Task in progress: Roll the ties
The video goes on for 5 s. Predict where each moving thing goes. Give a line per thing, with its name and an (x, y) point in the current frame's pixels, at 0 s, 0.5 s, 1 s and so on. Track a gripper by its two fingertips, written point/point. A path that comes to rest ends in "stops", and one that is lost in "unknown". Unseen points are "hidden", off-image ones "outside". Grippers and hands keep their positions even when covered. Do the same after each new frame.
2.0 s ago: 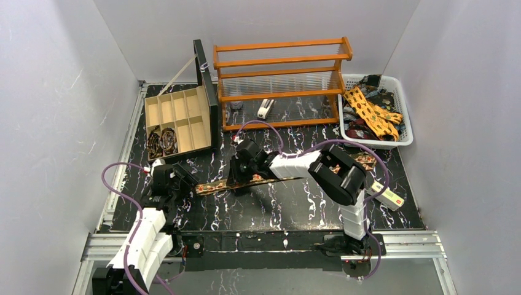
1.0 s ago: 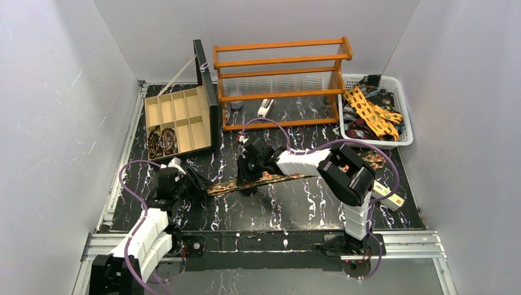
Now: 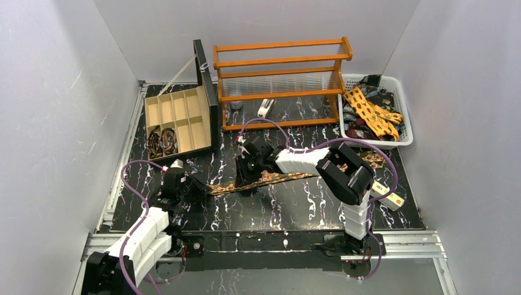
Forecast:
robot's left gripper: (212, 189)/(212, 189) (205, 184)/(205, 184) (204, 187)/(204, 187) (204, 186)/(204, 186) (199, 187)/(199, 187) (200, 186)/(200, 186) (211, 177)/(211, 177) (218, 177)/(218, 177) (222, 180)/(222, 180) (225, 185)/(234, 181) (209, 176)/(225, 168)
robot's right gripper: (235, 186)/(240, 185) (231, 182)/(232, 182) (221, 189)/(221, 189) (219, 189)/(219, 189) (221, 179)/(221, 179) (224, 185)/(224, 185) (224, 185)/(224, 185) (224, 185)/(224, 185) (236, 175)/(238, 175) (248, 170)/(254, 170) (236, 173)/(244, 174)

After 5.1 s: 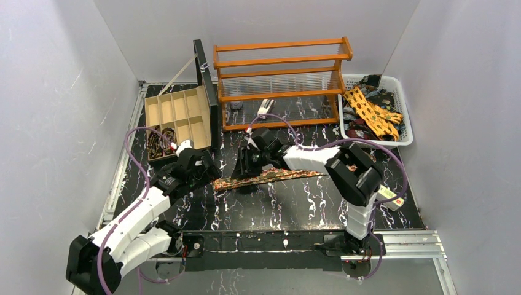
robot's left gripper: (204, 181)/(220, 172) (198, 189)/(213, 178) (200, 190)/(215, 179) (201, 191)/(216, 180) (205, 192)/(218, 183) (211, 189)/(220, 182) (215, 186)/(220, 183) (215, 185)/(219, 182) (205, 184)/(213, 178) (198, 187)/(209, 180) (203, 186)/(215, 178)
robot's right gripper: (232, 177)/(239, 178) (227, 182)/(233, 182) (229, 182)/(230, 182) (232, 182)/(232, 182) (234, 181)/(236, 181) (234, 183)/(236, 183) (233, 181)/(235, 181) (230, 176)/(237, 176) (225, 174)/(226, 174) (223, 182)/(224, 182) (223, 170)/(229, 169)

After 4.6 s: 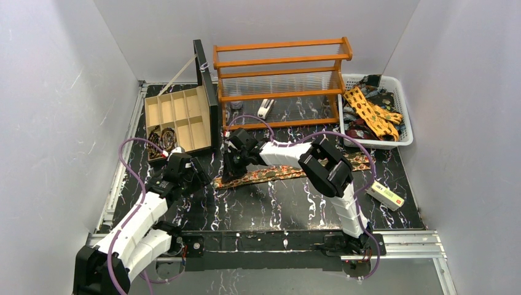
robot's left gripper: (199, 187)/(211, 179) (205, 186)/(217, 178) (209, 187)/(219, 181) (210, 186)/(219, 180) (210, 187)/(219, 181) (210, 187)/(218, 181) (215, 183)/(220, 179) (216, 186)/(221, 181) (219, 185)/(221, 183) (216, 181)/(217, 181) (201, 179)/(201, 179)
robot's right gripper: (222, 182)/(224, 181) (229, 164)/(236, 164) (233, 176)/(237, 176) (232, 179)/(235, 179) (233, 179)/(234, 179) (233, 179)/(235, 180) (234, 180)/(235, 180) (234, 180)/(235, 180) (234, 180)/(235, 180) (233, 179)/(237, 179) (233, 172)/(238, 172)

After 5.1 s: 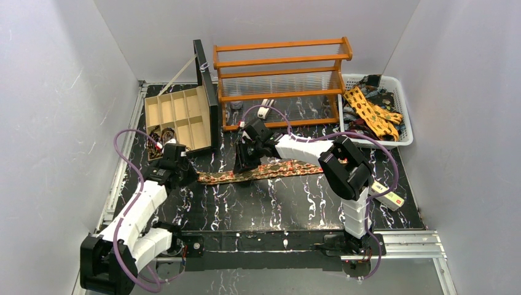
robot's left gripper: (198, 177)/(198, 177) (199, 176)/(199, 176) (202, 177)/(202, 177) (212, 177)/(212, 177) (207, 174)/(207, 174) (216, 175)/(216, 175) (225, 173)/(242, 171) (189, 178)/(205, 168) (191, 184)/(204, 172) (201, 184)/(213, 173) (208, 181)/(218, 172)
robot's right gripper: (234, 172)/(239, 172) (239, 168)/(245, 168) (247, 165)/(252, 166) (249, 165)/(255, 166) (250, 165)/(256, 166) (254, 165)/(262, 166) (258, 159)/(268, 162) (227, 169)/(240, 170) (222, 176)/(230, 175) (229, 174)/(232, 173) (230, 174)/(234, 174)

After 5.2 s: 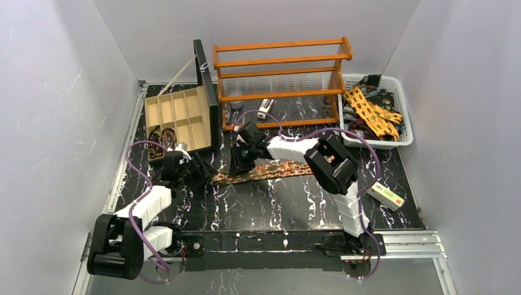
robot's left gripper: (211, 178)/(217, 172) (214, 181)/(216, 179) (206, 181)/(215, 173) (200, 184)/(210, 175) (204, 183)/(213, 174) (207, 184)/(216, 176) (210, 185)/(218, 178) (213, 183)/(221, 176) (195, 179)/(206, 168) (188, 189)/(201, 176) (188, 189)/(201, 176)
robot's right gripper: (229, 175)/(233, 175) (228, 176)/(235, 175) (220, 173)/(224, 172) (220, 180)/(224, 179) (222, 169)/(228, 168) (228, 175)/(233, 174) (231, 178)/(234, 178) (232, 178)/(236, 178) (228, 173)/(239, 163) (226, 185)/(225, 164) (219, 190)/(216, 175)

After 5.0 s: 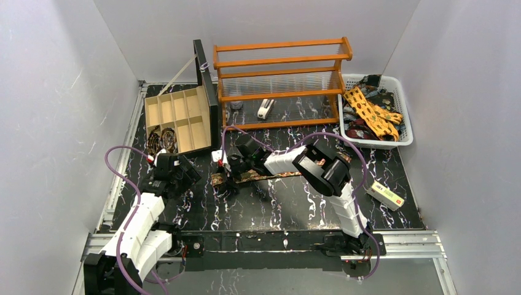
robot's left gripper: (188, 189)/(201, 176) (189, 189)/(202, 177) (193, 185)/(206, 173) (200, 185)/(211, 174) (203, 185)/(213, 175) (206, 185)/(214, 177) (210, 186)/(217, 179) (216, 186)/(220, 181) (217, 184)/(220, 181) (214, 177)/(214, 176) (211, 175)/(212, 174)
robot's right gripper: (219, 190)/(216, 175) (217, 190)/(215, 179) (220, 177)/(228, 157) (230, 177)/(240, 177) (229, 176)/(237, 176) (228, 178)/(235, 178) (231, 180)/(235, 180) (230, 180)/(235, 180) (230, 180)/(235, 180) (227, 179)/(236, 178) (234, 166)/(244, 166)

